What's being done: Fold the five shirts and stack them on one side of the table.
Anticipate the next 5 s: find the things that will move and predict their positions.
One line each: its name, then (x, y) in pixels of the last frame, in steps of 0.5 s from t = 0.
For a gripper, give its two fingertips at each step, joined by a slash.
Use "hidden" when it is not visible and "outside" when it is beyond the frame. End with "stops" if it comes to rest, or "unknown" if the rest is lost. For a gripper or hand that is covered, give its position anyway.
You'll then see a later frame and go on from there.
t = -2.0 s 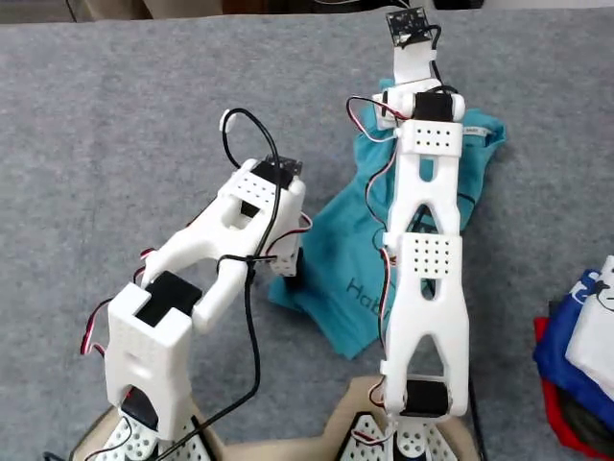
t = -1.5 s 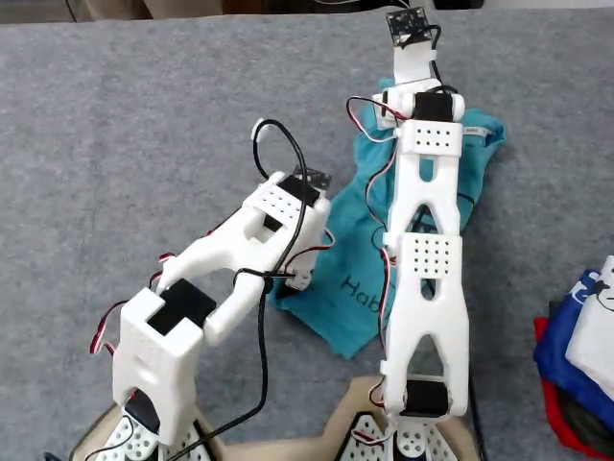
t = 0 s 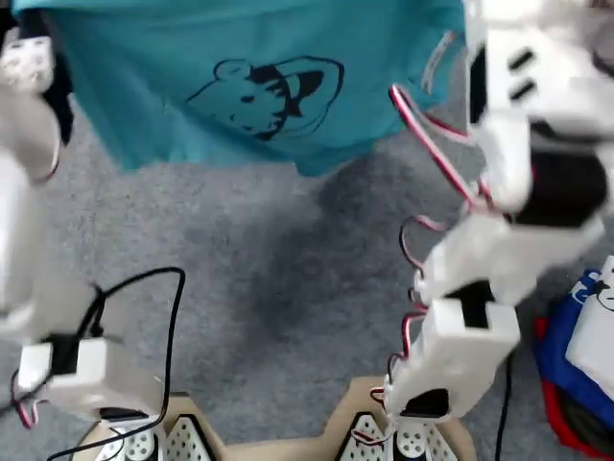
teal printed T-shirt: (273, 69) (288, 97) (303, 124) (311, 167) (309, 189) stops
left gripper: (40, 13)/(29, 13) (71, 42)/(61, 42) (103, 70)/(93, 70) (134, 103)/(126, 102) (166, 132)/(159, 131) (171, 152)/(164, 151) (167, 157)/(160, 156) (162, 158)/(155, 158) (159, 155)/(153, 155) stops
right gripper: (494, 0)/(507, 0) (475, 0)/(490, 0) (455, 0)/(474, 0) (440, 12)/(465, 12) (409, 55)/(439, 55) (327, 105)/(359, 99) (303, 120)/(324, 105) (295, 127)/(302, 102) (287, 140)/(287, 110) (283, 145)/(283, 122) (280, 146)/(281, 130)

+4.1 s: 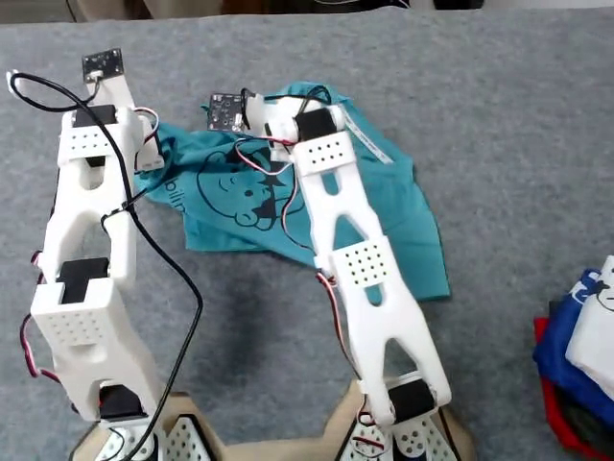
teal printed T-shirt: (309, 189) (309, 189) (309, 189) (308, 187) (302, 175) (298, 149) (310, 168) (325, 250) (344, 244) (328, 212) (286, 187)
left gripper: (159, 153)/(153, 153) (159, 153)/(153, 153) (159, 153)/(153, 153) (158, 145)/(151, 145) (153, 101)/(145, 101) (133, 49)/(122, 48) (59, 90)/(44, 84) (28, 204)/(13, 198) (46, 206)/(33, 200) (90, 160)/(78, 155) (128, 113)/(117, 111)
right gripper: (285, 144)/(285, 115) (282, 145)/(283, 123) (280, 145)/(281, 131) (288, 128)/(290, 121) (345, 58)/(349, 51) (453, 20)/(462, 11) (569, 76)/(586, 56) (608, 161)/(612, 145) (612, 113)/(612, 100) (551, 45)/(554, 36) (445, 13)/(453, 9)

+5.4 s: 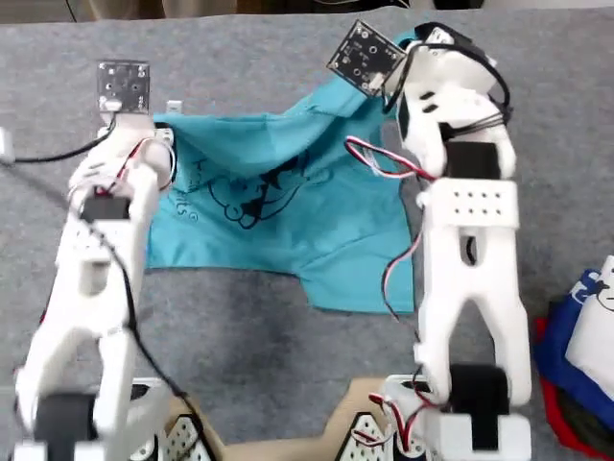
teal printed T-shirt: (288, 190) (284, 171) (286, 184) (289, 207) (289, 213) (287, 215) (286, 218) (286, 220) (286, 223) stops
left gripper: (165, 124)/(156, 123) (152, 95)/(145, 95) (158, 120)/(150, 120) (168, 160)/(161, 160) (171, 176)/(164, 176) (172, 187)/(165, 187) (172, 200)/(165, 200) (166, 226)/(159, 225) (160, 252)/(153, 250) stops
right gripper: (416, 37)/(423, 32) (404, 26)/(411, 21) (408, 71)/(414, 66) (413, 130)/(419, 125) (410, 181)/(416, 177) (405, 231)/(411, 226) (401, 272)/(407, 267) (400, 283)/(406, 278) (400, 294)/(406, 289) (401, 303)/(407, 298) (409, 314)/(416, 306)

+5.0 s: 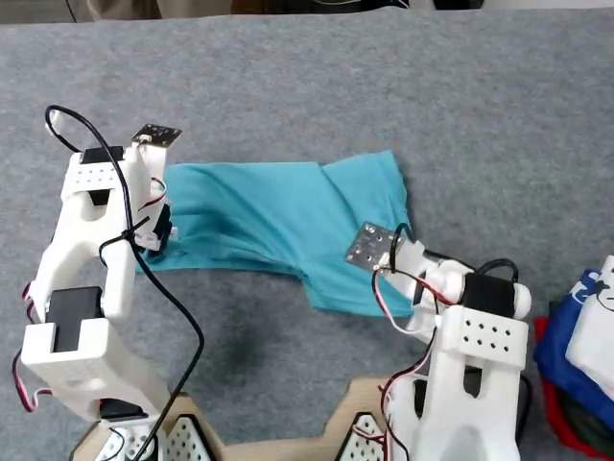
teal printed T-shirt: (286, 227) (287, 230) (287, 230) (283, 228) (278, 225) (273, 222) stops
left gripper: (164, 250)/(151, 247) (150, 235)/(128, 229) (188, 204)/(162, 201) (193, 192)/(166, 189) (183, 180)/(157, 177) (173, 168)/(148, 165) (164, 203)/(141, 199) (156, 239)/(133, 232) (145, 265)/(123, 257) (129, 252)/(103, 247) (112, 240)/(82, 237)
right gripper: (409, 314)/(416, 306) (421, 300)/(437, 281) (395, 209)/(416, 192) (387, 177)/(408, 162) (384, 163)/(406, 149) (382, 148)/(404, 135) (379, 152)/(401, 139) (377, 157)/(398, 143) (374, 167)/(394, 151) (369, 198)/(382, 178) (365, 230)/(371, 204)

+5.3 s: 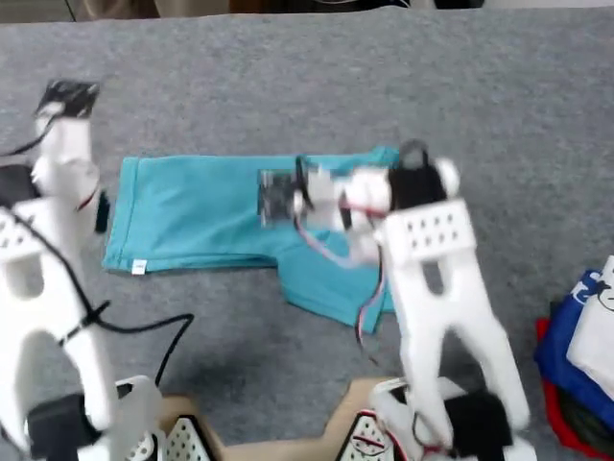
teal printed T-shirt: (269, 222) (269, 222) (269, 222) (269, 221) (269, 221) (267, 216) (261, 207) (257, 201) stops
left gripper: (102, 232)/(70, 230) (77, 269)/(45, 272) (73, 278)/(42, 282) (73, 283)/(41, 287) (71, 288)/(39, 293) (57, 298)/(26, 303) (57, 298)/(26, 303) (57, 298)/(26, 303) (57, 298)/(26, 303) (82, 275)/(47, 279) (127, 229)/(88, 230)
right gripper: (362, 249)/(364, 220) (354, 312)/(353, 284) (357, 335)/(354, 311) (364, 323)/(362, 306) (371, 304)/(371, 297) (367, 264)/(368, 256) (358, 195)/(360, 187) (355, 158)/(357, 151) (348, 150)/(352, 137) (363, 160)/(375, 140) (389, 177)/(409, 158)

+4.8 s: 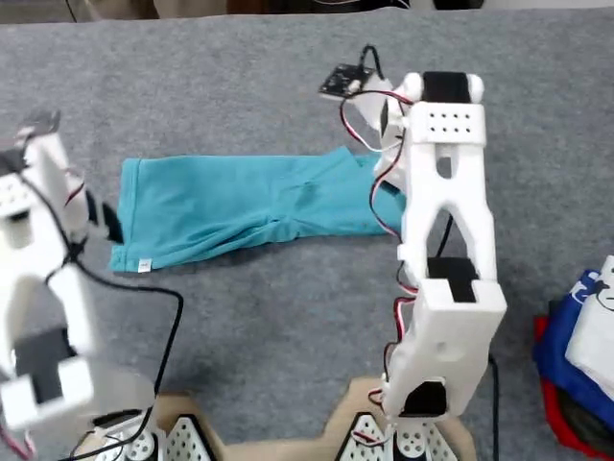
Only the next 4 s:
teal printed T-shirt: (257, 202) (257, 202) (257, 202) (249, 202) (227, 198) (255, 198) (289, 198) (300, 194) (300, 199)
left gripper: (121, 243)/(81, 244) (136, 208)/(100, 209) (136, 214)/(117, 214) (129, 216)/(121, 216) (117, 188)/(110, 188) (209, 183)/(201, 181) (312, 186)/(304, 183) (347, 194)/(341, 190) (365, 199)/(342, 192)
right gripper: (389, 178)/(408, 158) (389, 176)/(410, 159) (389, 175)/(410, 158) (399, 163)/(420, 147) (470, 131)/(493, 117) (520, 134)/(544, 121) (555, 144)/(579, 130) stops

